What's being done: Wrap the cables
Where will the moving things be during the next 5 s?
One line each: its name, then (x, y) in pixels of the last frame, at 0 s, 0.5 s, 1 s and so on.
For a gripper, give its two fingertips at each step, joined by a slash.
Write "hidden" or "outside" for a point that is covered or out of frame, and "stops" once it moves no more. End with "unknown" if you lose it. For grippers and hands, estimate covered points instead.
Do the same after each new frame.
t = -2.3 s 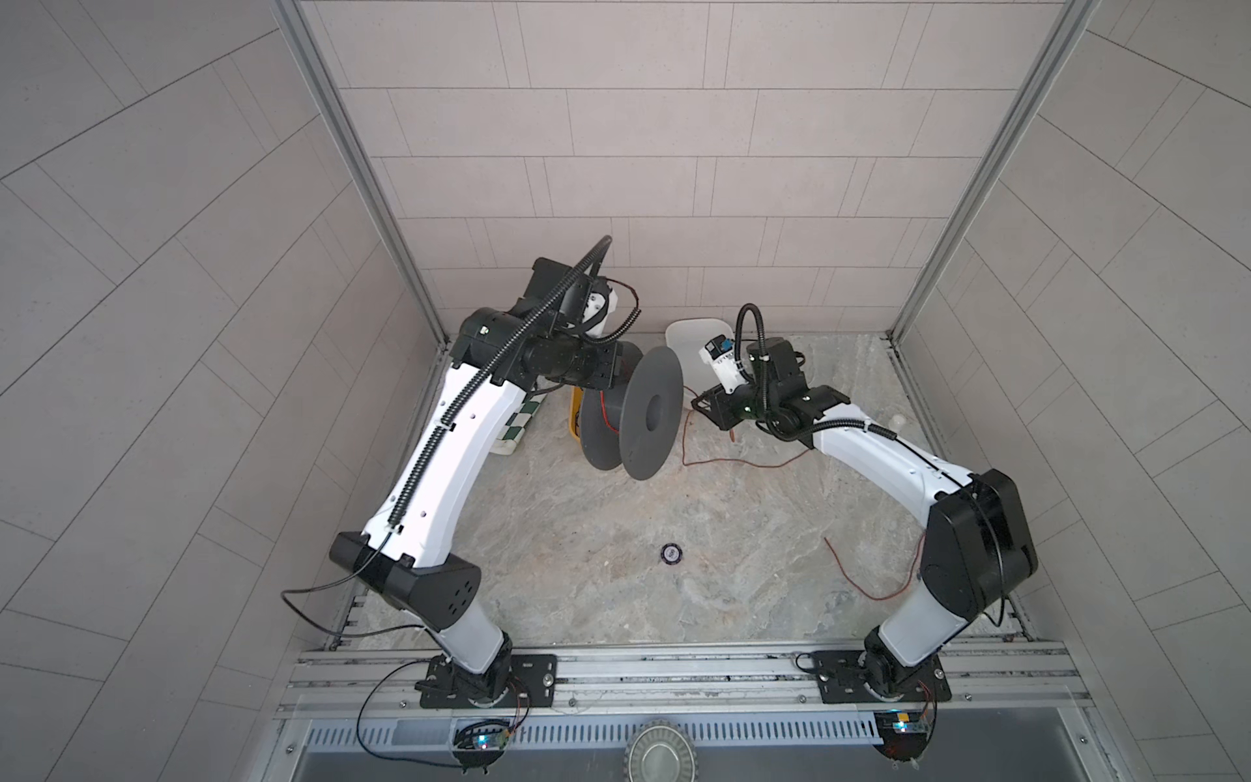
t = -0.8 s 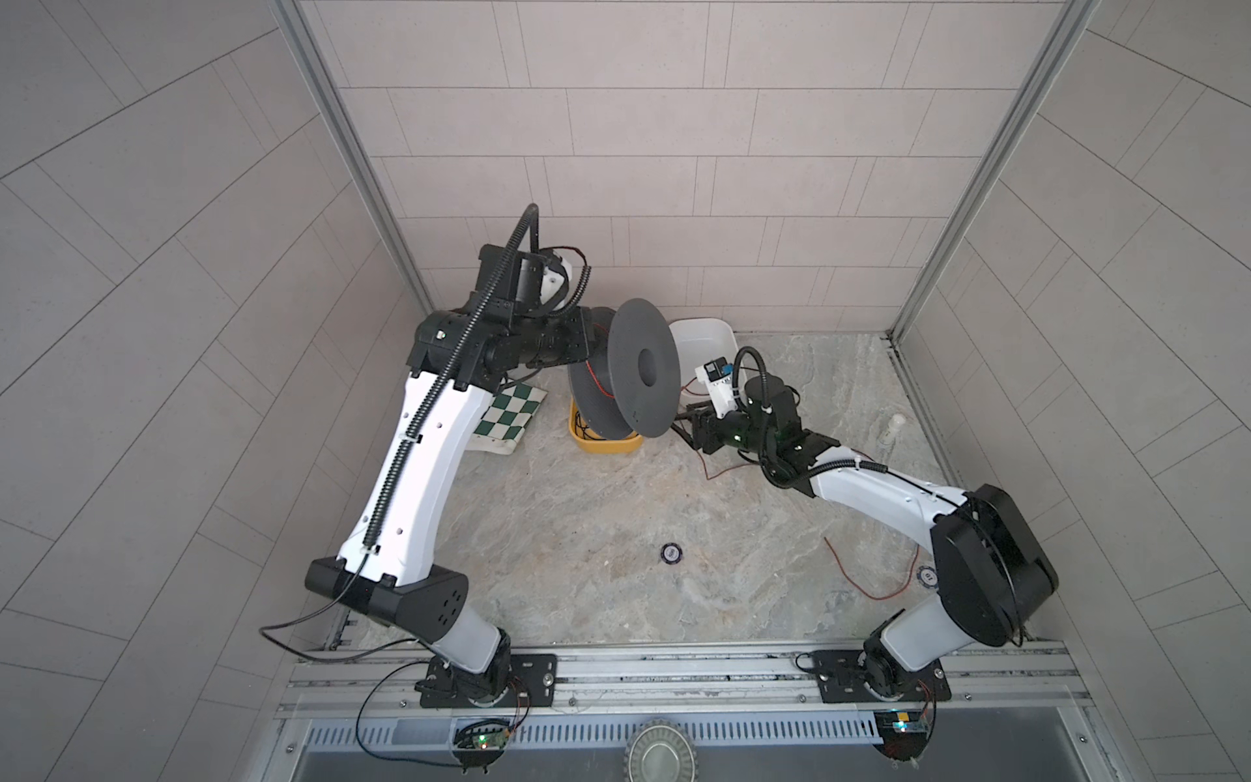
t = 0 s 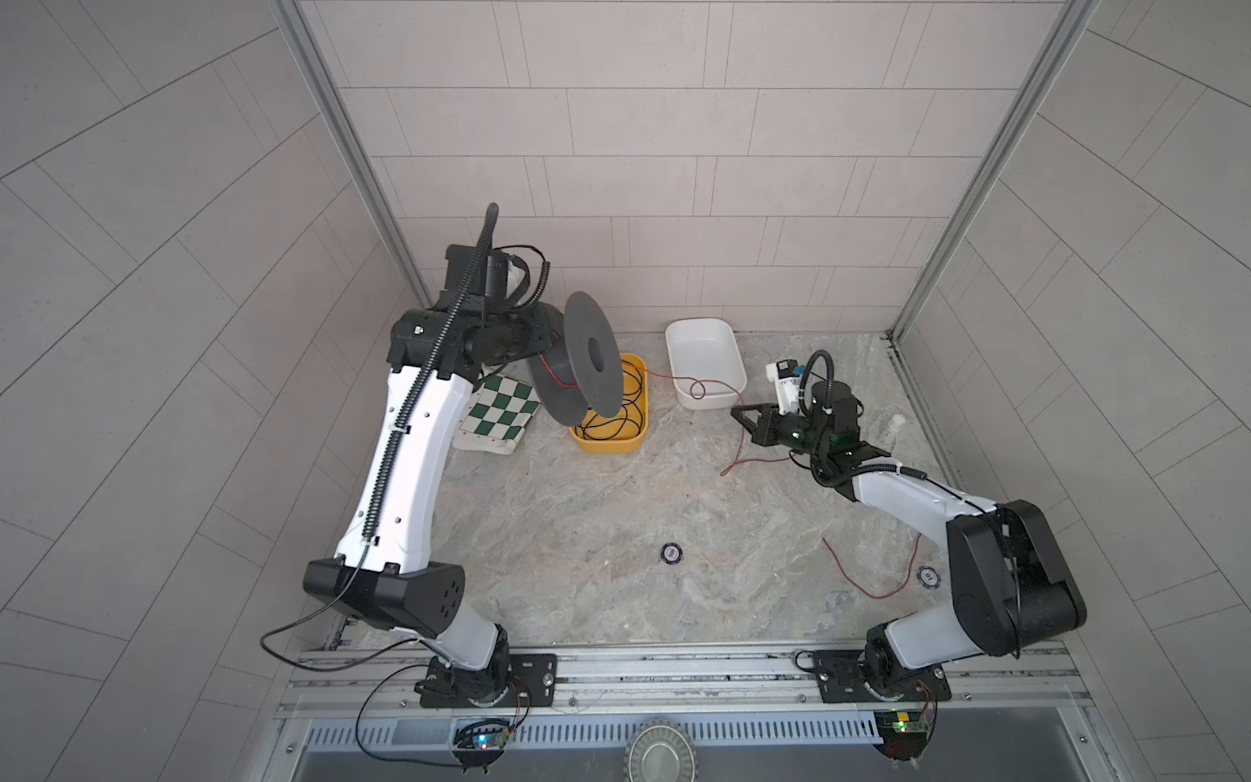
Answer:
gray cable spool: (577, 362) (571, 360) (584, 362) (589, 354) (595, 360) (597, 362) (599, 360) (601, 351) (603, 342) (628, 357) (655, 381)
thin red cable: (749, 456) (764, 450) (770, 452) (760, 461) (764, 451) (772, 450) (773, 450) (777, 452) (781, 453) stops
left gripper: (557, 326)/(561, 346) (551, 325)/(555, 344) (559, 326)/(563, 346) (559, 320)/(563, 341) (561, 325)/(565, 346) (563, 326)/(567, 348) (564, 326)/(569, 347) (572, 324)/(578, 343) (579, 321)/(587, 339) (614, 337)/(617, 354) (648, 359)/(647, 377)
right gripper: (731, 409)/(733, 414) (778, 416)/(780, 420) (784, 428)/(786, 434) (768, 423)/(771, 431) (717, 428)/(721, 434) (677, 434)/(680, 440) (676, 432)/(678, 438) (665, 459)/(667, 465) (653, 487)/(657, 493) (650, 489)/(654, 495) (668, 461)/(672, 467)

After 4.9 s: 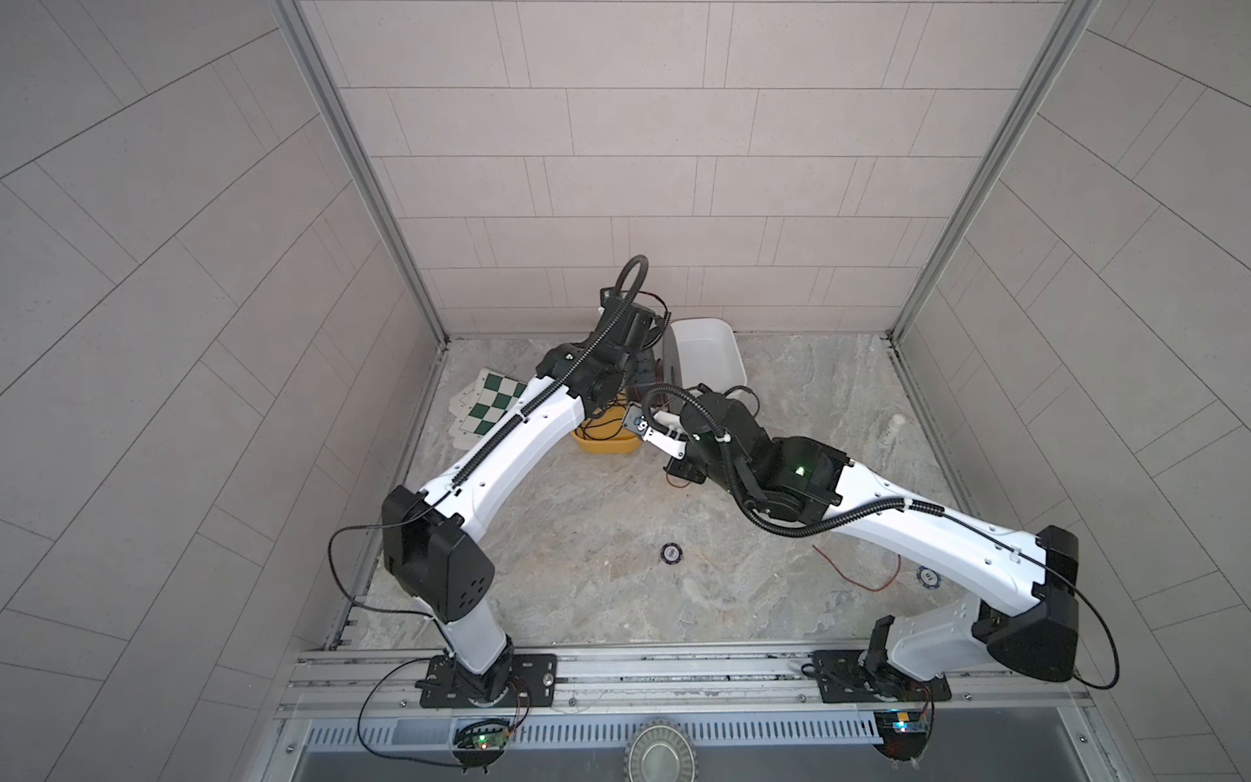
gray cable spool: (655, 377) (659, 405) (645, 414) (635, 432) (623, 430) (622, 414) (621, 403) (617, 392) (616, 375) (613, 356) (604, 347)
thin red cable: (786, 459) (780, 457) (772, 454) (776, 465) (770, 467) (761, 464) (757, 462) stops
left gripper: (647, 356)/(647, 373) (651, 379)/(647, 397) (643, 387)/(633, 403) (637, 397)/(625, 414) (620, 388)/(612, 408) (608, 370)/(605, 391) (600, 358)/(599, 380) (593, 348)/(593, 370) (588, 334)/(589, 355) (578, 324)/(584, 344) (570, 324)/(577, 342)
right gripper: (665, 467)/(669, 473) (690, 424)/(694, 430) (690, 387)/(694, 393) (708, 356)/(710, 362) (705, 373)/(707, 379) (697, 403)/(699, 409) (695, 416)/(697, 422) (699, 431)/(701, 437) (704, 436)/(706, 442) (689, 442)/(691, 448) (662, 452)/(666, 458)

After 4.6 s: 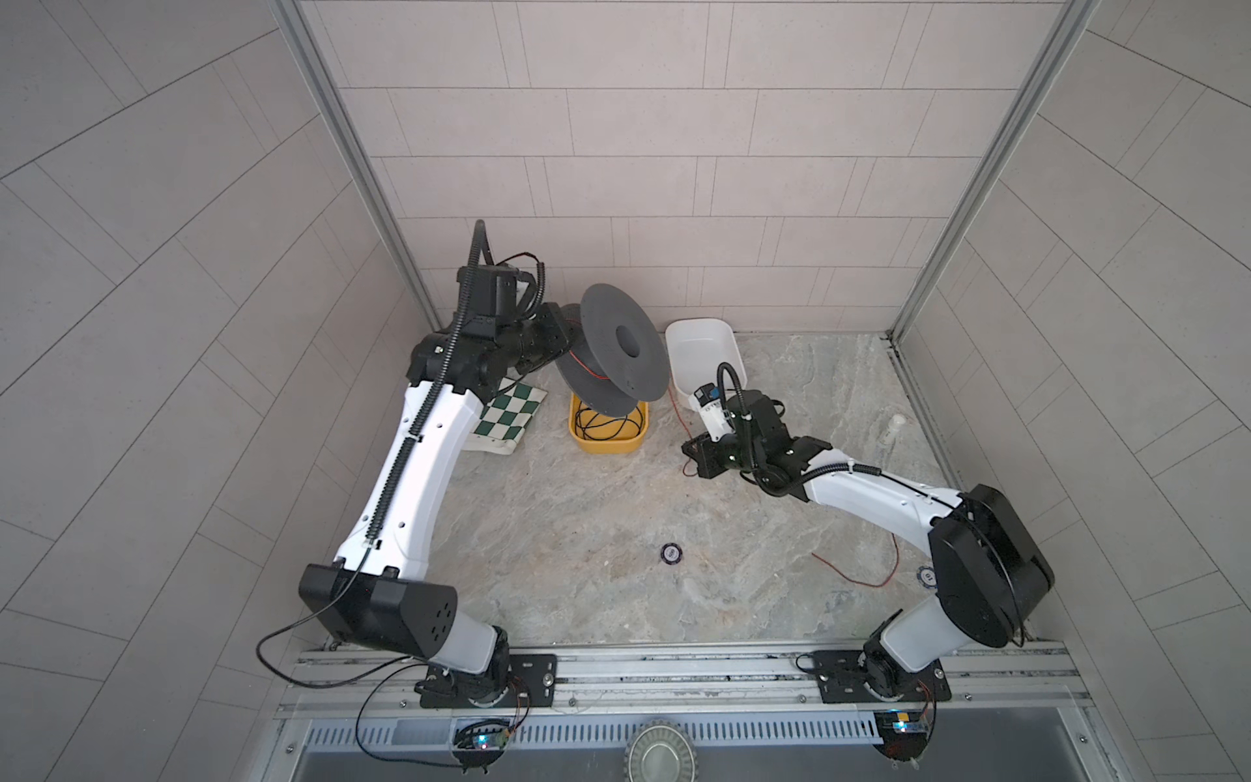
gray cable spool: (612, 350) (602, 346) (600, 349) (614, 354) (627, 368) (634, 381) (636, 403) (640, 418) (648, 424) (645, 411) (634, 394)
left gripper: (575, 323)/(582, 342) (570, 325)/(577, 343) (578, 329)/(585, 346) (600, 333)/(603, 350) (617, 345)/(617, 364) (625, 355)/(624, 374) (631, 370)/(627, 390) (634, 379)/(628, 398) (639, 381)/(633, 401) (626, 367)/(624, 388) (605, 353)/(607, 374)
right gripper: (682, 446)/(684, 452) (656, 454)/(660, 460) (639, 455)/(643, 461) (637, 450)/(640, 456) (646, 433)/(650, 439) (655, 414)/(659, 420) (668, 385)/(672, 391) (677, 373)/(680, 379) (685, 364)/(688, 370) (701, 387)/(703, 393) (700, 415)/(702, 420)

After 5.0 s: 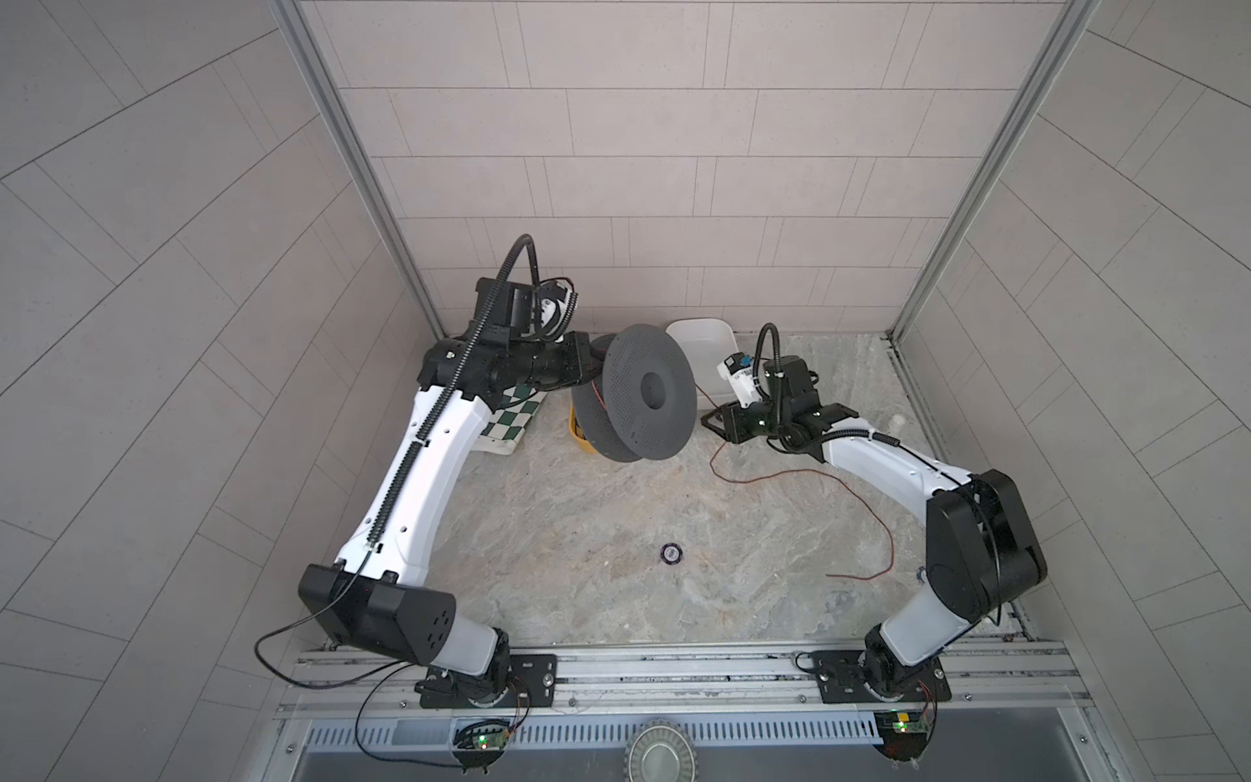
gray cable spool: (633, 393) (632, 382) (631, 372) (631, 368) (631, 364) (627, 361) (614, 357) (593, 355) (579, 352) (587, 359) (606, 385)
thin red cable: (745, 479) (747, 471) (749, 463) (749, 455) (748, 454) (746, 454) (734, 452) (718, 456) (703, 456) (690, 450) (690, 452)
left gripper: (604, 352)/(606, 373) (600, 344)/(603, 366) (596, 338)/(600, 359) (593, 335)/(597, 357) (591, 333)/(595, 355) (584, 332)/(590, 354) (570, 336)/(577, 356) (553, 340)/(562, 359) (545, 340)/(555, 357) (560, 343)/(568, 361) (589, 363)/(592, 382)
right gripper: (700, 416)/(702, 422) (700, 433)/(703, 439) (702, 445)/(706, 451) (711, 443)/(713, 449) (711, 445)/(713, 451) (711, 444)/(714, 450) (710, 456)/(713, 462) (698, 479)/(702, 485) (677, 495)/(681, 501) (658, 494)/(662, 500) (654, 473)/(658, 479)

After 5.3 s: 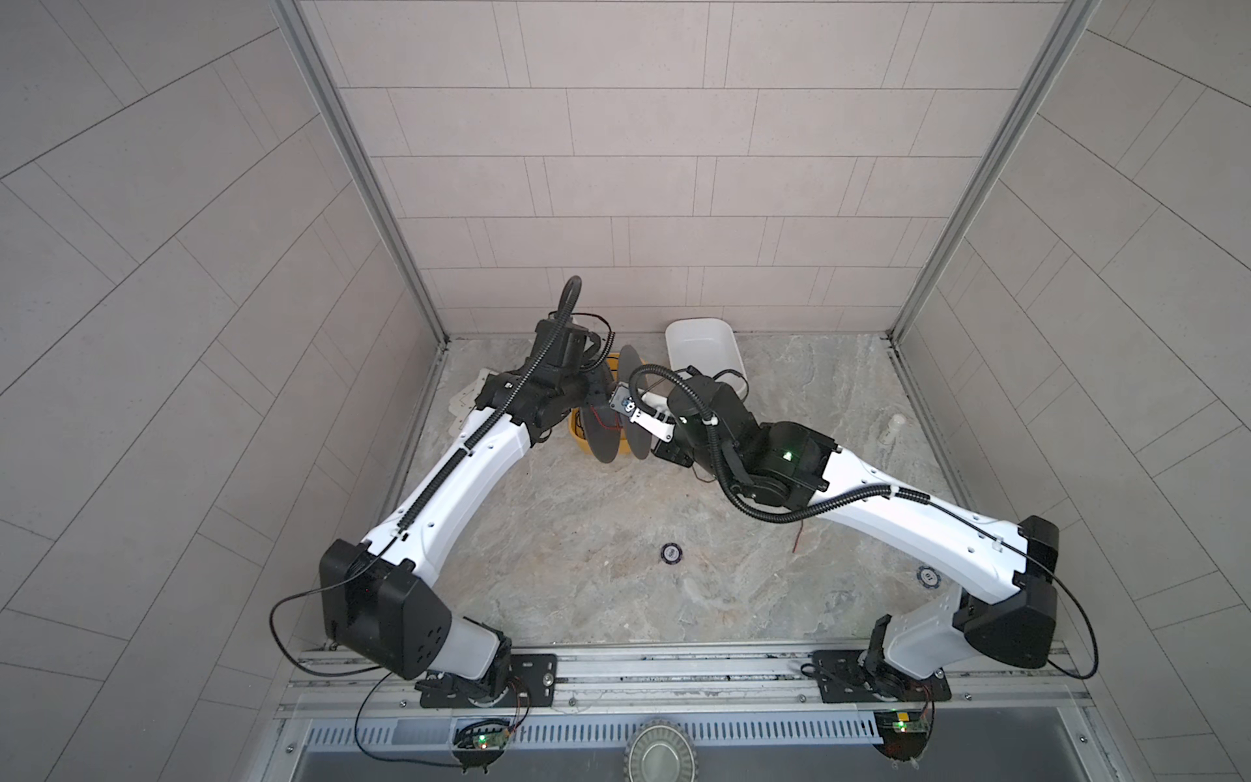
gray cable spool: (616, 405) (623, 427) (634, 437) (638, 430) (635, 414) (629, 394) (629, 376) (624, 368) (617, 359) (602, 348) (589, 346)
thin red cable: (694, 459) (694, 464) (694, 465) (692, 464) (693, 446) (694, 419) (690, 400) (680, 394) (669, 390) (653, 389) (637, 390)
left gripper: (604, 377)/(604, 397) (613, 391)/(610, 410) (621, 395)/(617, 415) (619, 388)/(616, 409) (610, 373)/(609, 394) (598, 354)/(599, 376) (591, 340)/(595, 361) (583, 336)/(588, 358) (572, 334)/(579, 355) (557, 334)/(566, 353) (549, 337)/(558, 354)
right gripper: (653, 452)/(657, 457) (662, 411)/(666, 416) (673, 388)/(676, 393) (684, 390)/(687, 396) (691, 407)/(693, 412) (695, 430)/(697, 436) (704, 441)/(706, 447) (716, 437)/(718, 442) (724, 437)/(726, 443) (715, 456)/(718, 461) (692, 479)/(695, 484)

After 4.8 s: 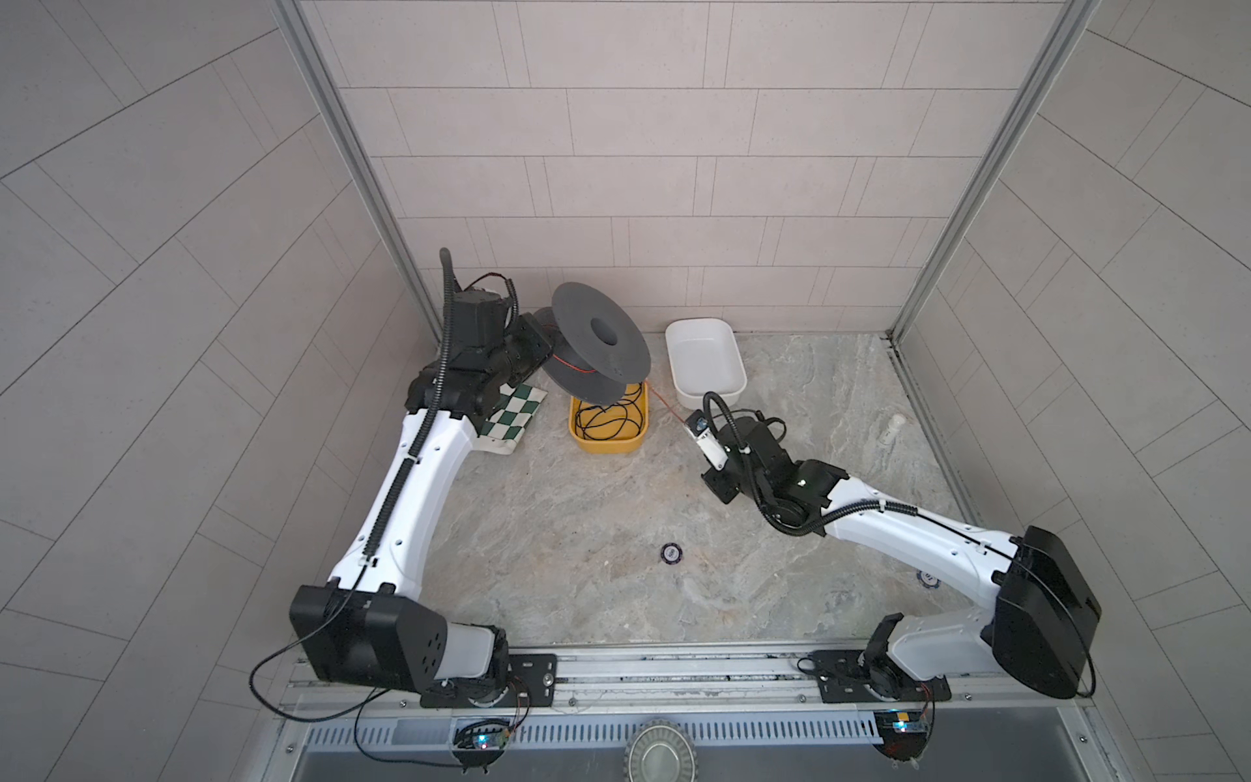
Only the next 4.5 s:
gray cable spool: (592, 344) (584, 350) (603, 377) (621, 405) (639, 432) (638, 430) (637, 428) (640, 407) stops
thin red cable: (643, 389) (628, 391) (635, 404) (642, 417) (649, 430) (647, 431) (645, 432) (643, 414) stops
left gripper: (549, 334)/(559, 352) (547, 340)/(557, 358) (573, 358)/(579, 377) (598, 377)/(600, 396) (623, 395)/(622, 414) (619, 389)/(618, 410) (614, 383)/(614, 405) (608, 367)/(609, 389) stops
right gripper: (702, 473)/(706, 479) (676, 487)/(680, 493) (665, 456)/(668, 462) (653, 426)/(657, 431) (641, 395)/(645, 401) (669, 403)/(671, 409) (696, 411)/(698, 416) (697, 433)/(699, 438) stops

